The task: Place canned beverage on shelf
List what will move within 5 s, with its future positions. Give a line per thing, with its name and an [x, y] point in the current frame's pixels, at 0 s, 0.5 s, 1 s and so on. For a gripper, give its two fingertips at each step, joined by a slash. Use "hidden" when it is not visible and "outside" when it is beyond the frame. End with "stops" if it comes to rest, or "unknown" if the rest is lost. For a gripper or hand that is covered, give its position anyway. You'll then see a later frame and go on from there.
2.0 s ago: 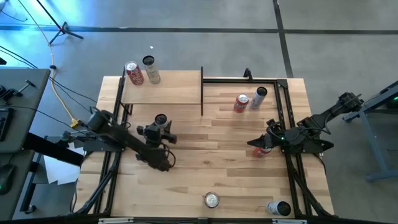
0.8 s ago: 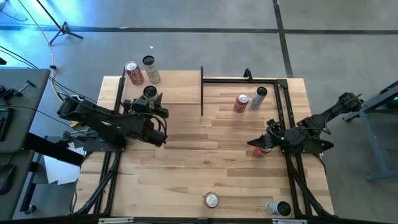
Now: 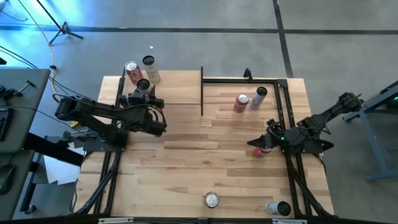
slim silver can with black top: [147, 94] [147, 91] [149, 90] [150, 89] stops
robot's left gripper: [142, 84]/[151, 85] [143, 83]/[152, 83] [144, 82]/[154, 82] [146, 82]/[155, 81] [146, 80]/[156, 79] [147, 79]/[156, 78] [145, 79]/[158, 79] [143, 79]/[158, 78] [144, 82]/[161, 80] [146, 85]/[163, 85] [143, 93]/[161, 93]

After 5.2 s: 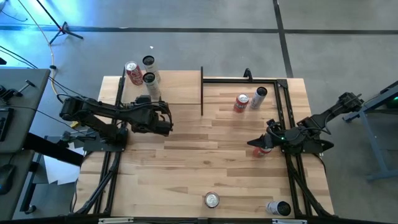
robot's left gripper: [143, 98]/[160, 97] [145, 112]/[161, 112] [152, 111]/[167, 118] [152, 116]/[165, 129] [148, 123]/[160, 139] [144, 121]/[151, 137] [144, 125]/[149, 142] stops
robot's right gripper: [248, 143]/[251, 142] [248, 143]/[251, 142] [248, 143]/[251, 142] [248, 143]/[251, 142] [248, 143]/[251, 142] [248, 143]/[251, 142] [248, 143]/[251, 142] [248, 143]/[251, 142] [248, 143]/[251, 142] [248, 144]/[251, 140] [247, 132]/[251, 129]

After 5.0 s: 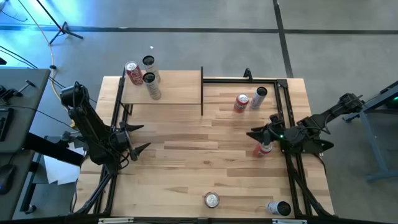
robot's right gripper: [247, 132]/[251, 129] [247, 129]/[251, 125] [241, 134]/[247, 123] [242, 131]/[248, 117] [247, 113]/[259, 105] [249, 102]/[262, 97] [261, 94]/[277, 90] [258, 94]/[274, 91] [253, 93]/[269, 90] stops

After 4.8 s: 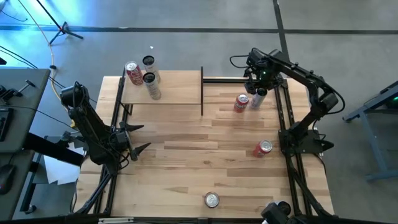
slim silver can with black top: [258, 98] [258, 98] [258, 98] [258, 105] [251, 111] [234, 118] [225, 123] [229, 121] [228, 123] stops
robot's right gripper: [253, 94]/[267, 90] [254, 94]/[266, 91] [256, 94]/[264, 90] [257, 101]/[262, 95] [250, 110]/[252, 102] [232, 119]/[233, 110] [227, 128]/[225, 118] [232, 124]/[229, 115] [229, 127]/[225, 118] [226, 127]/[223, 117] [226, 126]/[224, 115]

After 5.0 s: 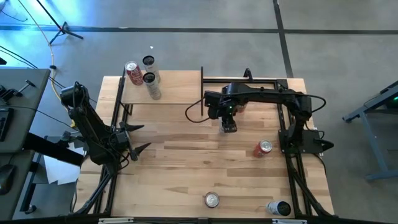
red soda can: [211, 200] [211, 200] [211, 200] [211, 200] [211, 200] [212, 201] [215, 204] [217, 207] stops
robot's right gripper: [226, 126]/[224, 115] [226, 128]/[226, 112] [228, 129]/[235, 114] [226, 138]/[240, 126] [215, 145]/[232, 140] [213, 144]/[228, 141] [214, 151]/[229, 150] [215, 141]/[230, 140] [216, 133]/[229, 133] [217, 127]/[230, 126] [218, 122]/[229, 121]

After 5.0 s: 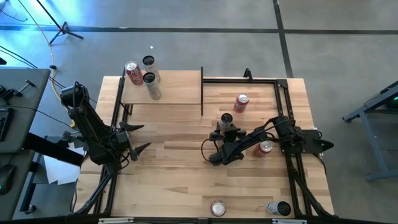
slim silver can with black top: [226, 123] [225, 125] [217, 128] [205, 124] [187, 112] [176, 96] [178, 86] [179, 75] [178, 73] [177, 71] [182, 68]
robot's right gripper: [218, 122]/[229, 121] [218, 124]/[226, 123] [211, 127]/[220, 125] [199, 121]/[210, 117] [182, 110]/[192, 105] [168, 94]/[177, 89] [171, 85]/[179, 80] [171, 77]/[179, 72] [170, 75]/[178, 69] [170, 74]/[178, 68] [177, 71]/[185, 66]

